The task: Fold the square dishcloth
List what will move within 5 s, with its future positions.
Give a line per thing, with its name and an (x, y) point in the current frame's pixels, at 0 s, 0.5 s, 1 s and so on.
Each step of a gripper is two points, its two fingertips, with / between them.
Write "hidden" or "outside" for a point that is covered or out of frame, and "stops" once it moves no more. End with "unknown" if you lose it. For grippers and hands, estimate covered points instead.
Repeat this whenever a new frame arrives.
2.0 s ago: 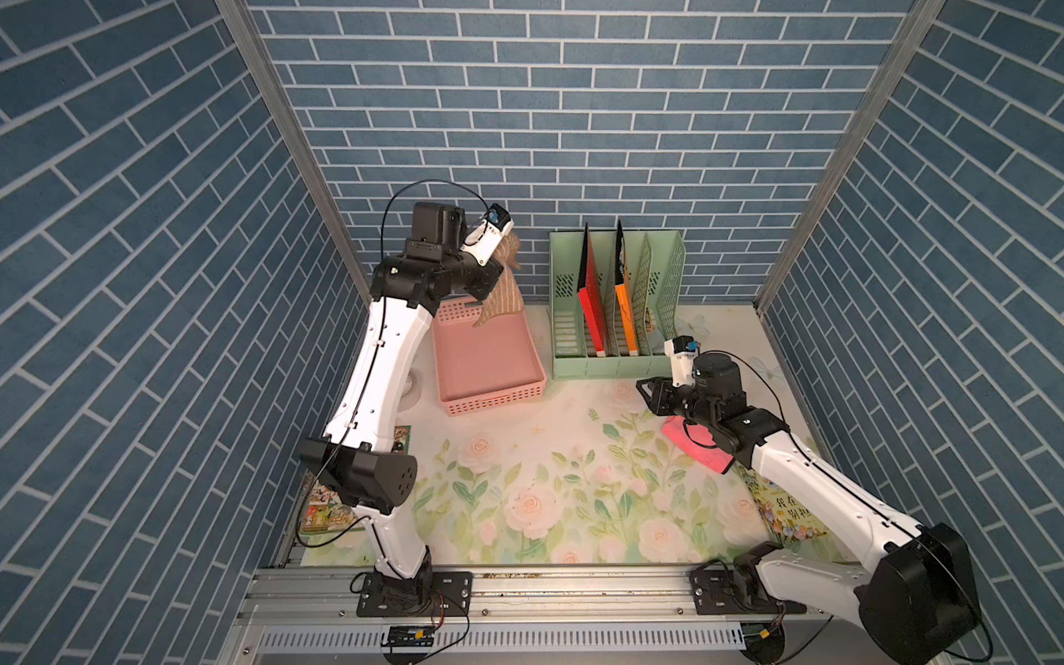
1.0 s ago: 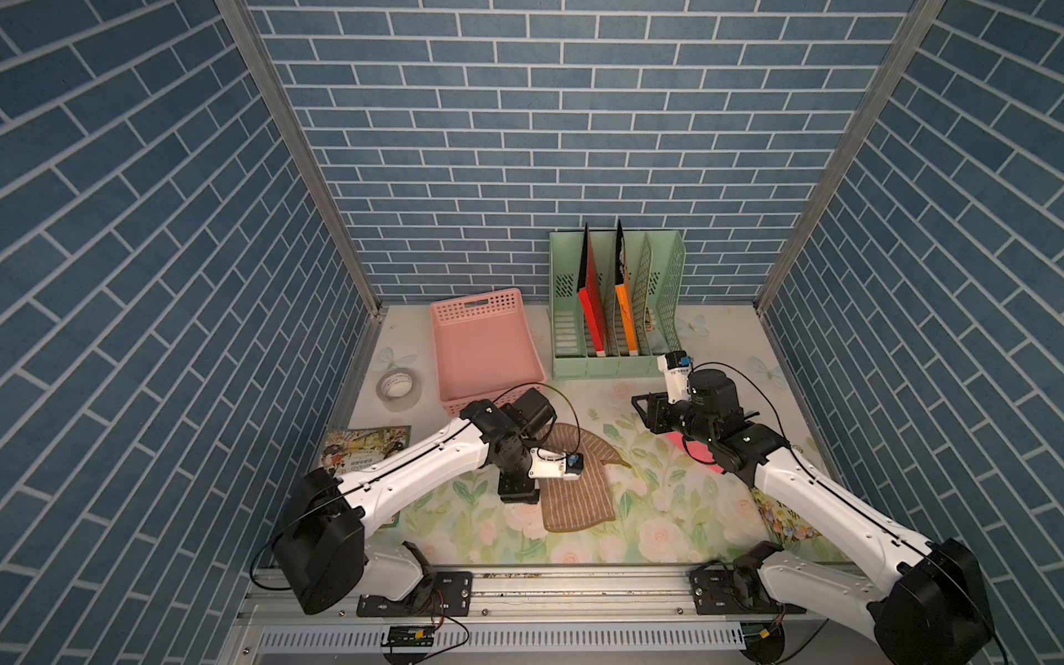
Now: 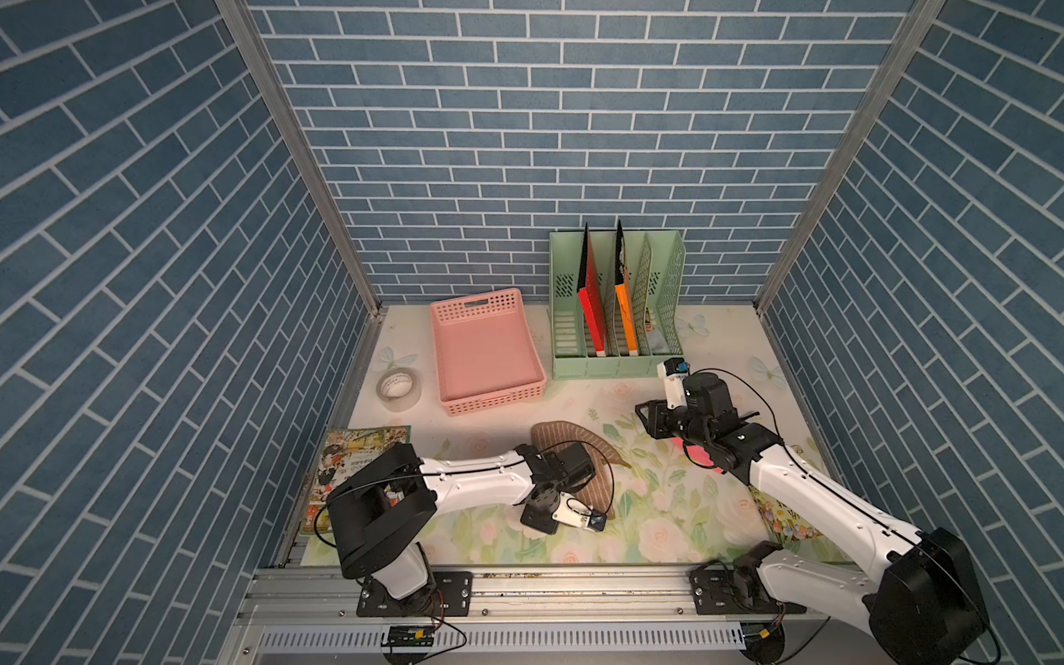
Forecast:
brown striped dishcloth: (575, 469) (593, 450) (592, 395) (582, 400) (574, 401) (569, 410) (565, 448) (562, 486) (566, 502) stops
robot's left gripper: (552, 514)/(551, 516) (588, 393)/(588, 395) (584, 356)/(585, 359) (574, 367)/(575, 369) (549, 366)/(550, 368) (543, 366)/(544, 369) (515, 473)/(515, 476) (507, 508)/(506, 523) (520, 476)/(522, 501) (516, 441)/(520, 461) (537, 424)/(542, 446)
robot's right gripper: (637, 408)/(652, 407) (645, 407)/(662, 405) (642, 417)/(670, 410) (592, 452)/(615, 432) (620, 414)/(621, 414) (626, 390)/(627, 389) (599, 476)/(600, 475) (610, 546)/(611, 545) (617, 560)/(618, 559) (615, 558)/(615, 557) (605, 554)/(606, 553)

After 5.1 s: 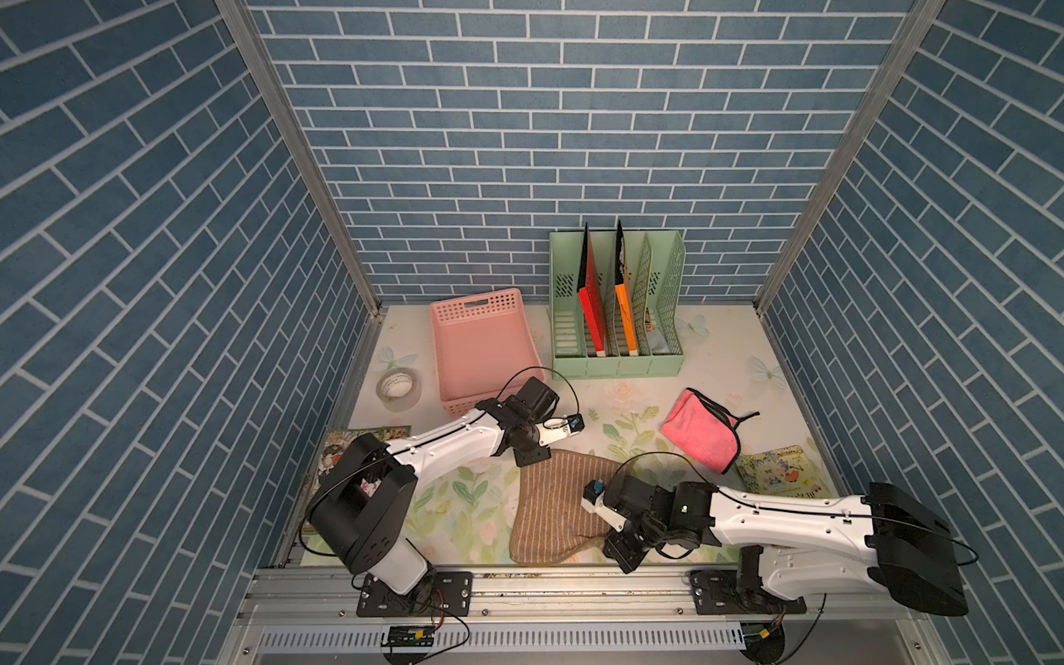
brown striped dishcloth: (564, 505) (559, 495) (557, 494) (557, 490) (558, 485) (561, 481) (563, 479) (562, 472) (561, 466) stops
robot's left gripper: (537, 433)/(542, 454) (515, 428)/(519, 448) (524, 470)/(524, 492) (515, 547)/(509, 566) (515, 534)/(515, 536) (511, 493)/(511, 495) (519, 456)/(519, 458) (523, 435)/(524, 437) (517, 438)/(517, 440) (516, 438)/(517, 440) (516, 403)/(521, 424)
robot's right gripper: (605, 554)/(606, 553) (604, 551)/(604, 550) (595, 529)/(596, 528) (598, 525)/(599, 525) (601, 524)/(601, 524) (598, 508)/(599, 507) (607, 493)/(608, 492) (606, 476)/(607, 475) (605, 454)/(616, 449) (589, 461)/(594, 460) (593, 473)/(594, 473)

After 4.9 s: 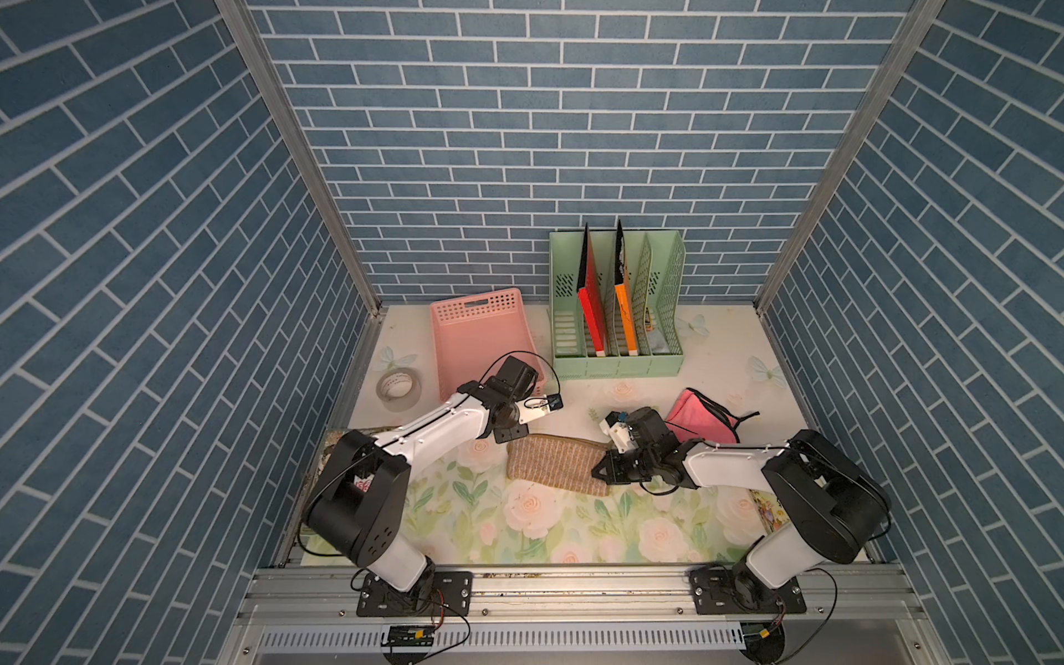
brown striped dishcloth: (560, 462) (560, 462) (562, 457) (568, 455) (577, 454) (577, 454) (578, 461) (581, 465) (584, 468) (586, 462) (591, 456)
robot's left gripper: (513, 410)/(518, 430) (522, 461)/(524, 475) (515, 477)/(515, 490) (508, 475)/(507, 478) (545, 456)/(542, 478) (530, 465)/(530, 476) (531, 445)/(531, 462) (522, 451)/(523, 461) (546, 409)/(549, 422) (547, 411)/(552, 428) (577, 479)/(576, 497)
robot's right gripper: (593, 474)/(594, 474) (594, 472)/(595, 472) (601, 464)/(601, 464) (608, 461)/(608, 461) (612, 461)/(612, 461) (613, 470)/(613, 470) (595, 441)/(595, 441) (608, 470)/(609, 470) (606, 502)/(607, 502) (579, 429)/(580, 429) (599, 424)/(602, 425)

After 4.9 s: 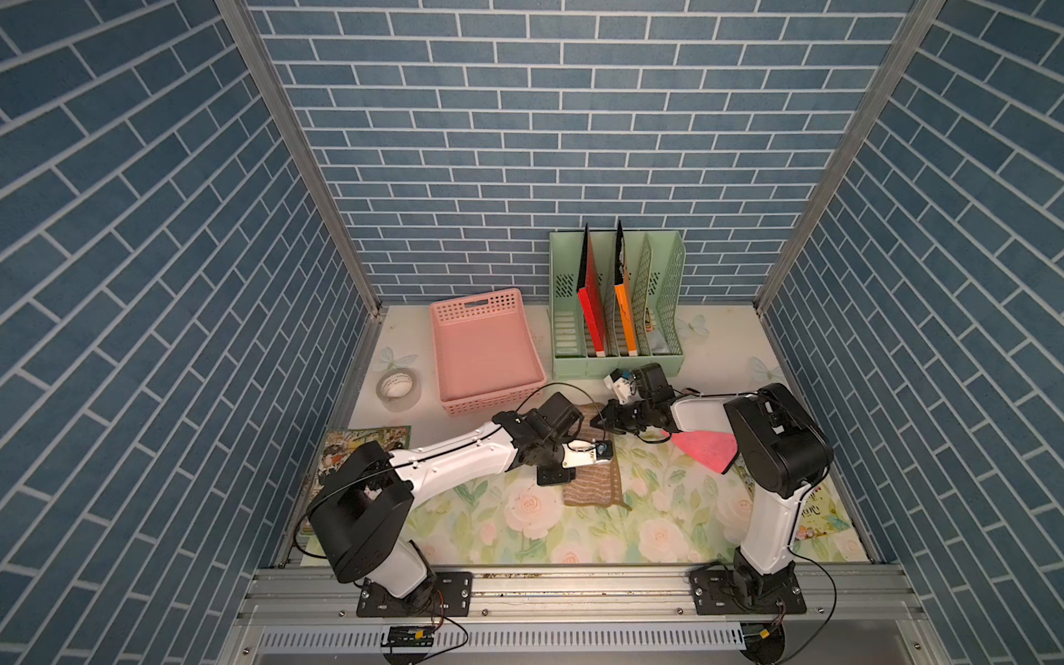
brown striped dishcloth: (590, 456) (591, 456) (592, 456) (584, 459) (570, 464) (570, 464) (572, 456) (569, 449) stops
robot's left gripper: (572, 459)/(573, 477) (570, 498)/(567, 520) (572, 497)/(570, 511) (553, 487)/(552, 489) (538, 496)/(538, 498) (539, 495)/(539, 497) (541, 494)/(541, 496) (539, 426)/(541, 457) (530, 412)/(535, 441) (533, 421)/(538, 450) (551, 426)/(554, 452)
robot's right gripper: (592, 423)/(592, 423) (617, 427)/(622, 427) (616, 445)/(620, 445) (620, 439)/(633, 435) (588, 531)/(595, 497) (576, 538)/(583, 501) (573, 498)/(574, 494) (577, 474)/(578, 472) (575, 454)/(576, 452) (580, 443)/(580, 442) (586, 438)/(587, 437)

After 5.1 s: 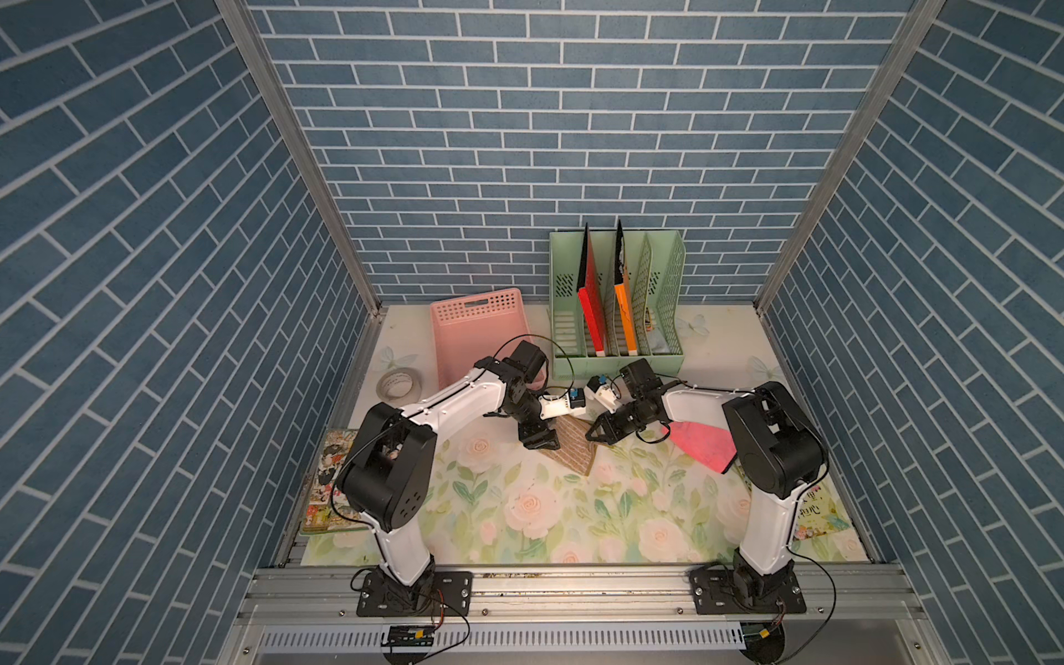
robot's left gripper: (554, 424)/(558, 448) (553, 424)/(557, 445) (548, 432)/(552, 452) (548, 433)/(552, 452) (548, 433)/(552, 453) (547, 433)/(552, 452) (546, 433)/(550, 451) (540, 427)/(547, 444) (543, 409)/(551, 425) (544, 443)/(547, 448) (529, 398)/(544, 419)
robot's right gripper: (587, 438)/(588, 438) (585, 433)/(586, 433) (605, 397)/(612, 395) (583, 444)/(584, 444) (581, 440)/(582, 440) (575, 453)/(575, 453) (589, 455)/(589, 455) (575, 437)/(575, 437) (576, 456)/(576, 456) (564, 440)/(565, 441) (568, 399)/(579, 399)

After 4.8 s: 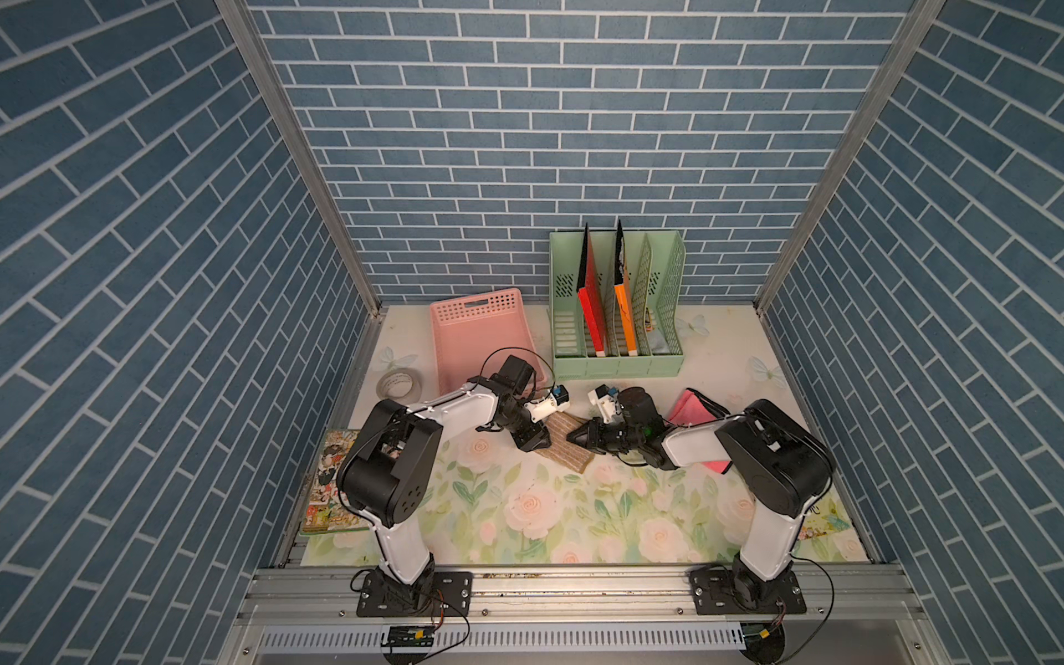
robot's left gripper: (540, 429)/(549, 445) (460, 346)/(493, 359) (429, 371)/(466, 372) (421, 372)/(459, 370) (413, 412)/(455, 411) (413, 386)/(455, 384) stops
robot's right gripper: (567, 436)/(570, 437) (679, 314)/(719, 319) (731, 383)/(775, 397) (727, 389)/(769, 401) (699, 412)/(740, 411) (699, 386)/(740, 386) stops

